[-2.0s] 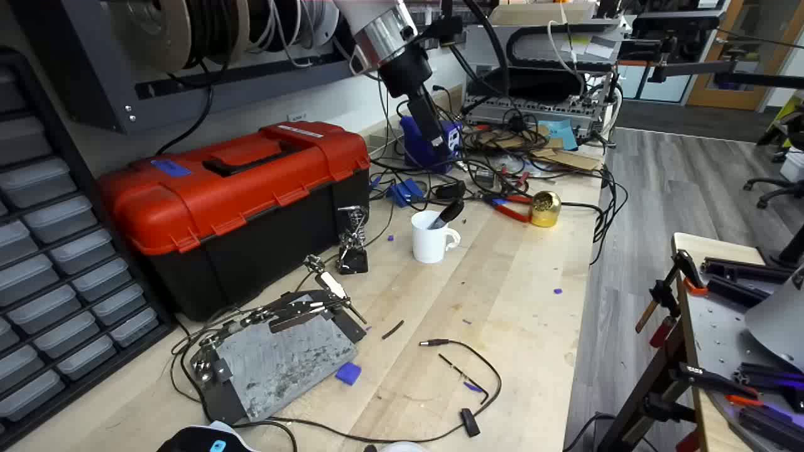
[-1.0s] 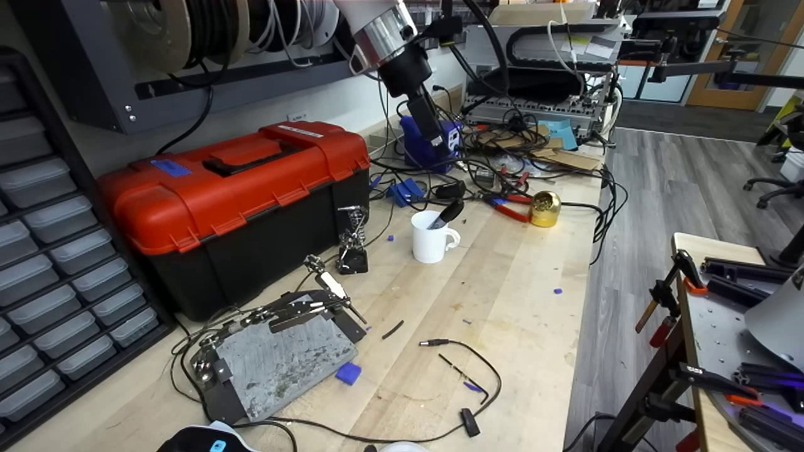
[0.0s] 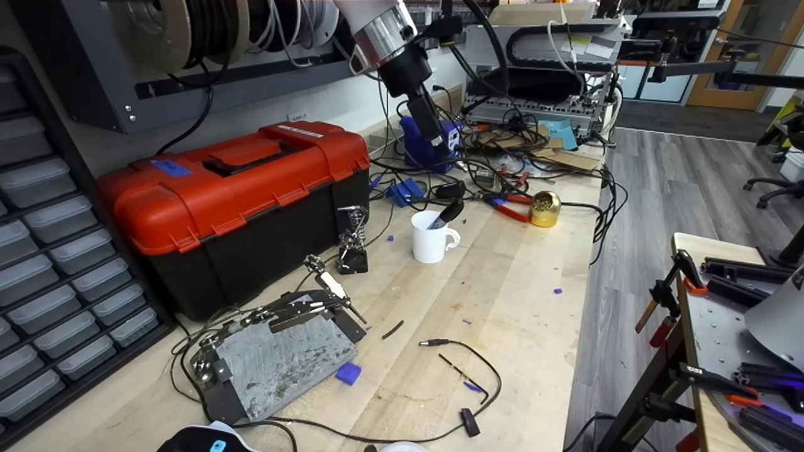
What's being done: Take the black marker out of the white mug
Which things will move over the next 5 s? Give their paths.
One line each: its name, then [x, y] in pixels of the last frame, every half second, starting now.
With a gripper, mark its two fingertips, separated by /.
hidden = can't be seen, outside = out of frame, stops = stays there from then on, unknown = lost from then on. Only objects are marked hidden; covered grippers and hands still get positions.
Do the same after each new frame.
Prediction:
gripper: [442, 141]/[445, 156] [442, 141]/[445, 156] [442, 141]/[445, 156] [442, 141]/[445, 156] [443, 142]/[445, 157] [443, 142]/[445, 158] [448, 150]/[451, 165] [453, 165]/[455, 180] [454, 179]/[456, 194] [456, 190]/[458, 205] [462, 198]/[464, 213]

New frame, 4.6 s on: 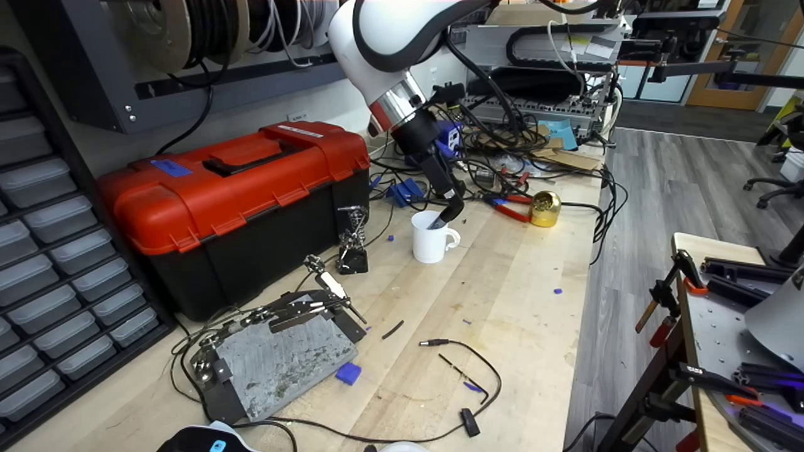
black marker: [438, 225] [438, 225] [438, 225] [438, 225] [438, 225] [438, 225] [436, 218] [433, 212] [430, 200] [438, 183] [445, 165]
gripper: [457, 192]/[459, 207] [463, 199]/[466, 215] [466, 208]/[469, 223] [462, 207]/[465, 223] [458, 200]/[461, 217] [459, 206]/[461, 216] [459, 209]/[460, 214] [451, 200]/[453, 204] [453, 183]/[455, 187] [459, 163]/[461, 167] [468, 140]/[470, 144]

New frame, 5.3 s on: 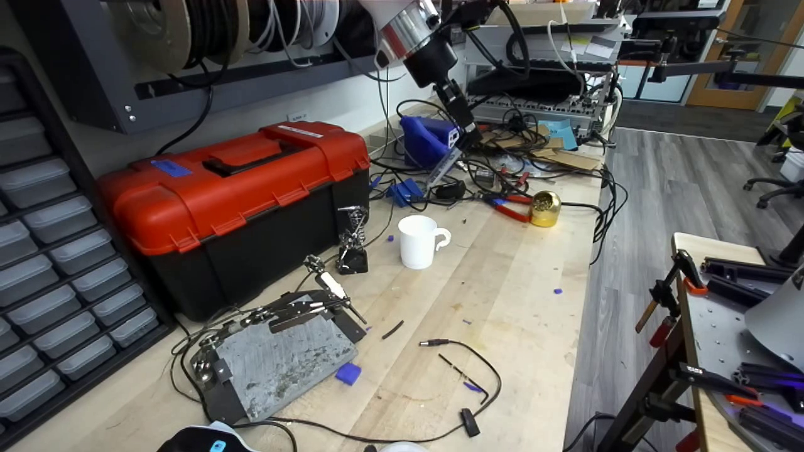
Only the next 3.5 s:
black marker: [451, 157] [459, 162] [474, 169] [494, 187] [498, 200] [498, 211] [501, 225] [503, 239]
gripper: [475, 138]/[477, 141] [484, 144]/[486, 148] [500, 151]/[501, 156] [523, 173]/[524, 179] [535, 193]/[536, 200] [525, 198]/[526, 205] [515, 200]/[515, 207] [508, 204]/[509, 214]

